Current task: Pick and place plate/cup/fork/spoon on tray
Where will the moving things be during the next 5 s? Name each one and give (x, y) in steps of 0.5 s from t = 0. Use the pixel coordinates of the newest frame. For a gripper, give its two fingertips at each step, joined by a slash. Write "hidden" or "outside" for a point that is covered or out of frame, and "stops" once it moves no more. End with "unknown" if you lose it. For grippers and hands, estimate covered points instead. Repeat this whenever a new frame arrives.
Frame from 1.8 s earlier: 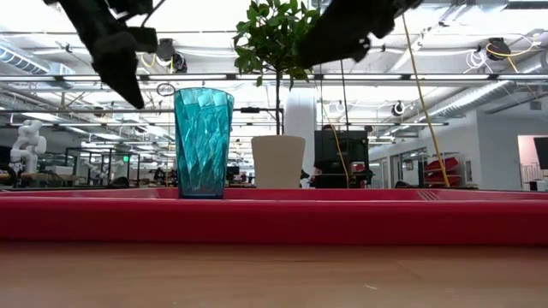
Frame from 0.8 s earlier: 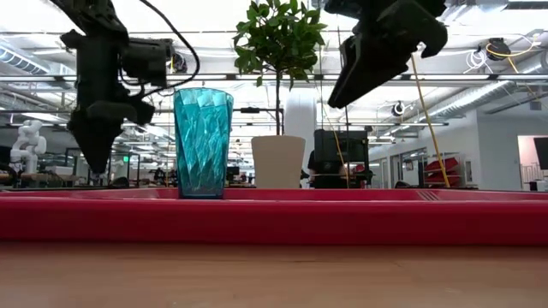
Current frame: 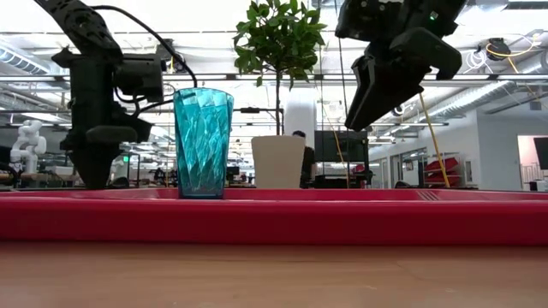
spoon with wooden handle: hidden hidden hidden hidden hidden (111, 144) (132, 77) (171, 41) (197, 23) (199, 18) (204, 9)
robot's left gripper: (96, 197)/(99, 198) (98, 196)/(100, 196) (110, 192)/(112, 192) (106, 206)/(111, 208) (100, 206)/(101, 207) (109, 162)/(111, 163) (150, 75)/(150, 74) (184, 42)/(183, 43) (208, 29)/(205, 30) (212, 22)/(211, 23) (218, 10)/(217, 10)
robot's right gripper: (353, 129)/(348, 126) (350, 130)/(346, 127) (349, 130)/(345, 128) (349, 130)/(345, 128) (349, 130)/(345, 128) (346, 129)/(343, 125) (334, 94)/(335, 89) outside (279, 17)/(280, 11) outside outside

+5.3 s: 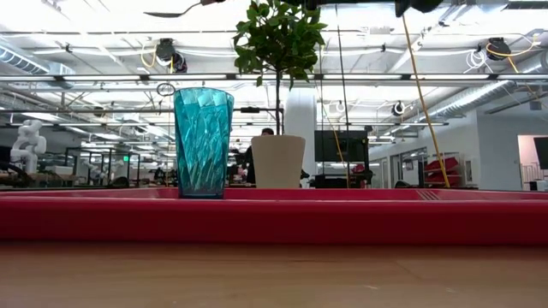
spoon with wooden handle: (207, 3) (205, 1) (204, 0) (212, 2) (233, 51) (315, 72) (346, 113) (390, 151) (409, 159) (389, 176) (371, 189)
robot's left gripper: (223, 3)/(221, 3) outside outside outside outside outside outside outside stops
robot's right gripper: outside outside outside outside (264, 18)/(266, 17) (334, 32)/(337, 31) (363, 67)/(366, 68) (409, 105)/(412, 106) (442, 146)/(443, 147) (432, 170)/(432, 170) (434, 195)/(433, 194)

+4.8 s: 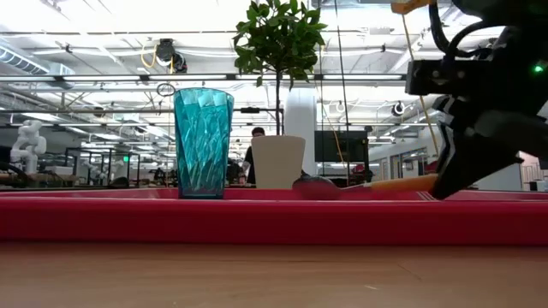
spoon with wooden handle: (377, 186) (363, 195) (360, 199) (360, 199) (360, 199) (360, 199) (363, 200) (382, 200) (423, 152) (467, 149) (466, 163)
robot's left gripper: outside outside outside outside outside outside outside outside outside (198, 12)/(199, 10) (203, 14)/(202, 12)
robot's right gripper: (438, 195)/(438, 194) (427, 197)/(423, 189) (404, 163)/(400, 158) (358, 129)/(357, 132) (386, 188)/(380, 186) (388, 200)/(384, 197) (408, 216)/(404, 212) (413, 210)/(414, 209) (429, 155)/(432, 156) (453, 154)/(460, 156) (446, 179)/(452, 180)

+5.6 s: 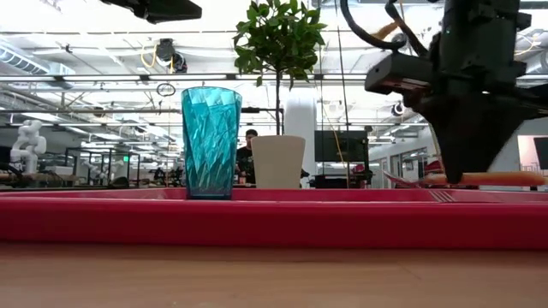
spoon with wooden handle: (464, 180) (463, 196) (456, 203) stops
robot's left gripper: (202, 15)/(202, 12) (202, 15)/(202, 12) (201, 24)/(201, 22) (201, 29)/(201, 26) (201, 27)/(202, 24) outside (161, 25)/(162, 15) (12, 66)/(4, 56) outside outside outside
robot's right gripper: (458, 183)/(464, 183) (466, 206)/(473, 207) (458, 204)/(484, 209) (448, 192)/(479, 199) (390, 109)/(404, 121) (319, 39)/(315, 52) (349, 74)/(337, 79) (383, 149)/(371, 147) (372, 86)/(362, 90) (379, 54)/(368, 61) (379, 55)/(367, 61)

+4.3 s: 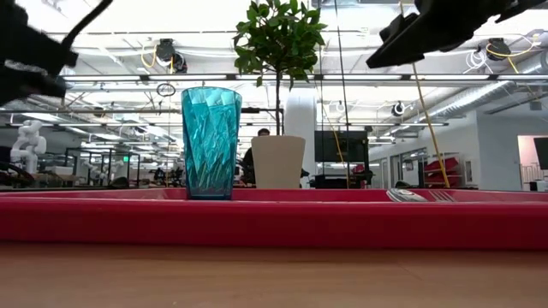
orange plate: hidden hidden hidden hidden (17, 62) (137, 38) (207, 53) (261, 99) (280, 146) (281, 178) (285, 187)
robot's left gripper: outside outside outside outside outside (65, 103)/(65, 103) (116, 120)/(116, 120) (147, 148)/(147, 148) (156, 148)/(156, 148) (153, 149)/(159, 145) (162, 143)/(169, 139)
robot's right gripper: (379, 56)/(368, 63) (378, 54)/(367, 61) (378, 56)/(367, 62) (379, 57)/(367, 62) (379, 57)/(367, 62) (387, 99)/(375, 97) (374, 92)/(365, 89) (408, 104)/(390, 103) (417, 109)/(397, 108) stops

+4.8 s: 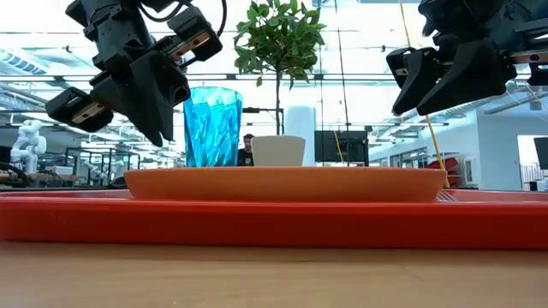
orange plate: (285, 187) (285, 187) (285, 187) (285, 187) (285, 187) (285, 187) (285, 187) (281, 187) (265, 187) stops
robot's left gripper: (161, 144)/(168, 139) (150, 139)/(157, 134) (150, 160)/(152, 157) (124, 170)/(122, 170) (160, 123)/(159, 124) (198, 13)/(199, 12) (204, 25)/(204, 25) (213, 45)/(214, 45) (213, 46)/(214, 47) (211, 50)/(212, 50) (211, 50)/(212, 51)
robot's right gripper: (415, 107)/(396, 107) (415, 109)/(396, 108) (402, 125)/(393, 120) (412, 110)/(412, 112) (449, 138)/(456, 145) (459, 148)/(472, 159) (427, 150)/(440, 164) (400, 153)/(409, 163) (391, 163)/(398, 172) (346, 102)/(346, 105) (354, 155)/(354, 155)

